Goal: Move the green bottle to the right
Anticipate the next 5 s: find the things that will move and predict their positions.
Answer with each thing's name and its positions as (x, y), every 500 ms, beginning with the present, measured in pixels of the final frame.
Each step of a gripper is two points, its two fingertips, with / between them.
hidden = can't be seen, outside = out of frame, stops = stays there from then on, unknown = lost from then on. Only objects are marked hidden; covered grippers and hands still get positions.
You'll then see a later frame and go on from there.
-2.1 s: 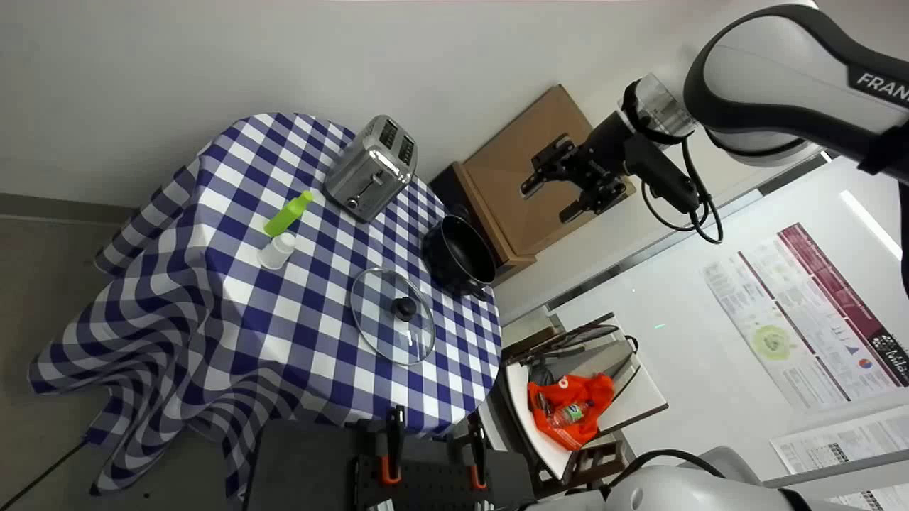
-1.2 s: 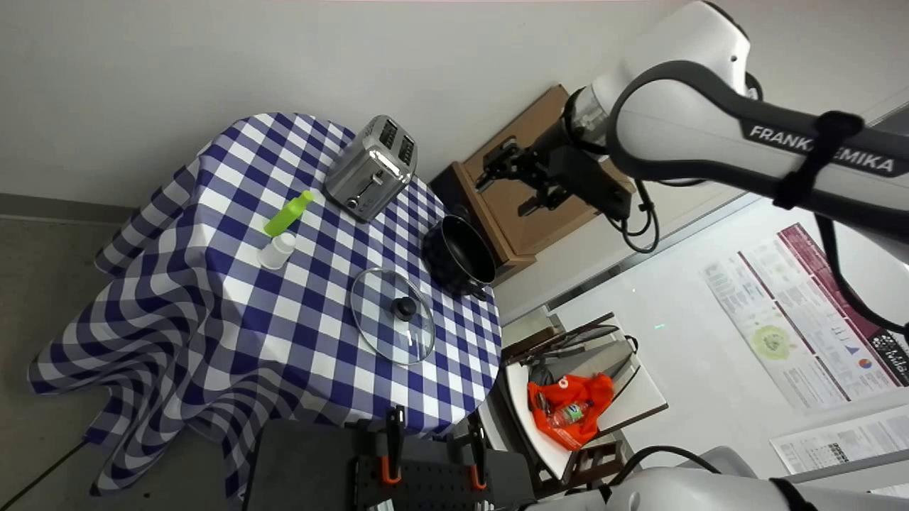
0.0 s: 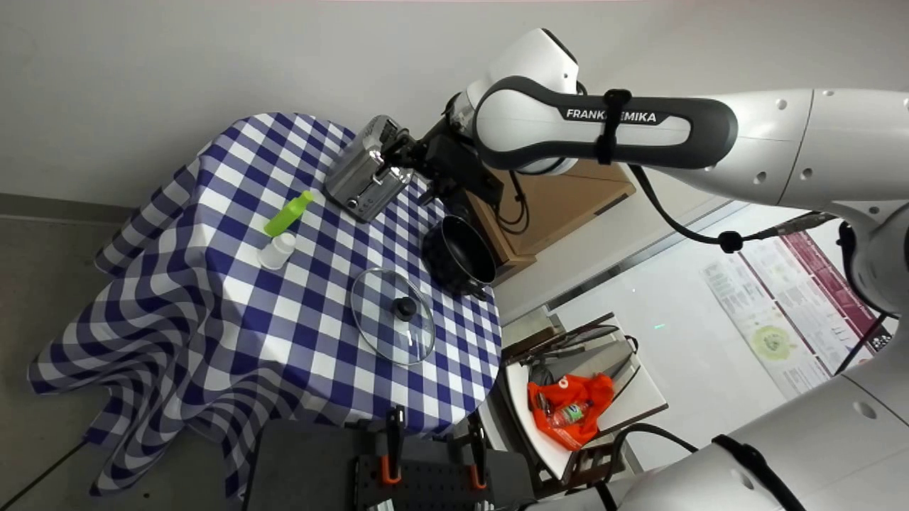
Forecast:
green bottle: (287, 214) (287, 214) (287, 214) (287, 214) (287, 214) (287, 214) (287, 214) (287, 214) (317, 207) (349, 199) (412, 214)
gripper: (417, 201)/(379, 177) (386, 199)/(343, 177) (371, 206)/(328, 187) (357, 208)/(314, 189) (348, 205)/(306, 185) (338, 210)/(295, 191) (331, 213)/(287, 195) (319, 214)/(281, 198) (301, 210)/(285, 204) (328, 193)/(314, 185) (424, 211)/(413, 203)

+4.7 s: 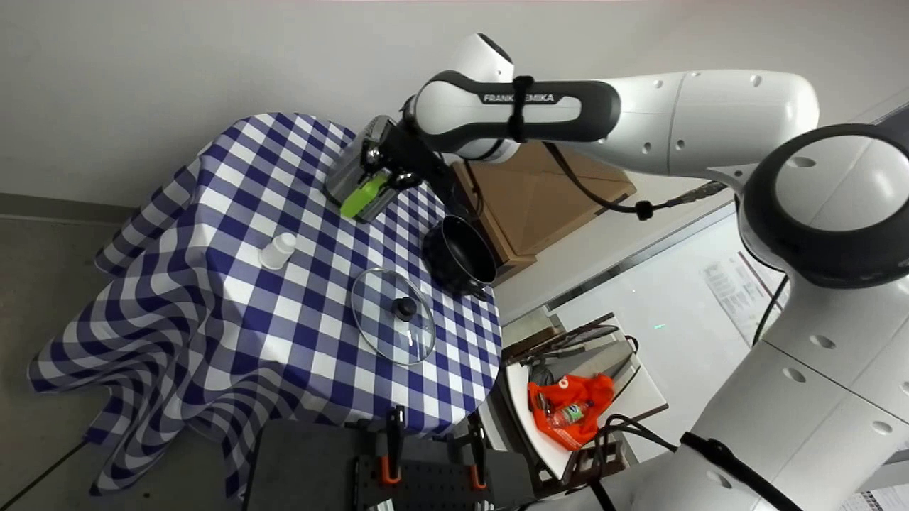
green bottle: (364, 196) (444, 237) (501, 294) (543, 333) (536, 332) (516, 342) (500, 353) (493, 353) stops
gripper: (374, 193)/(362, 185) (465, 232)/(454, 224) (526, 301)/(516, 292) (555, 337)/(546, 327) (544, 332)/(536, 322) (521, 344)/(514, 335) (508, 356)/(501, 347) (500, 355)/(493, 347) (500, 352)/(489, 338) (510, 350)/(489, 325) (535, 340)/(509, 321)

